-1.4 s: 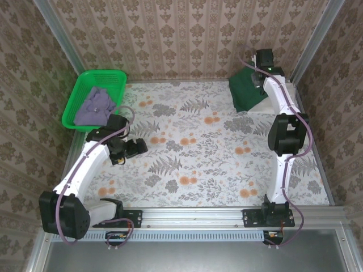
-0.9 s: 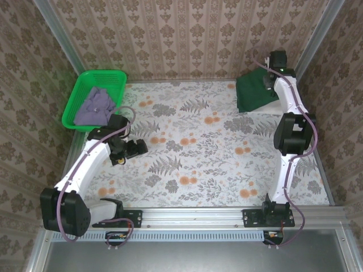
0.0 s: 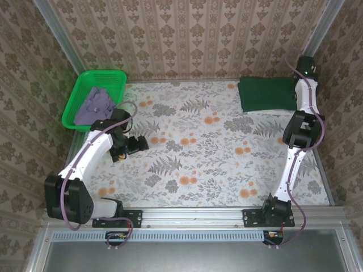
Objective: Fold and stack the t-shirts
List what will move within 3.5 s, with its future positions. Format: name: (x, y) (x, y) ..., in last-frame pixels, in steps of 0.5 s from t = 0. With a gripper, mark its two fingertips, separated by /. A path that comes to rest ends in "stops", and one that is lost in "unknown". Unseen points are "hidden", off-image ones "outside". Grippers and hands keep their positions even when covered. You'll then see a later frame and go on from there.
robot's left gripper: (124, 157)/(144, 150) (125, 136)/(146, 130) (96, 135)/(120, 130) (92, 156)/(113, 150) (101, 136)/(120, 133) (105, 134)/(124, 132) (108, 130)/(127, 129) (109, 129)/(128, 128)
robot's right gripper: (298, 90)/(312, 91) (290, 90)/(308, 97) (262, 109)/(282, 118) (254, 137)/(275, 141) (245, 127)/(265, 129) (246, 129)/(266, 130) (246, 121)/(266, 123) (247, 122)/(266, 124)

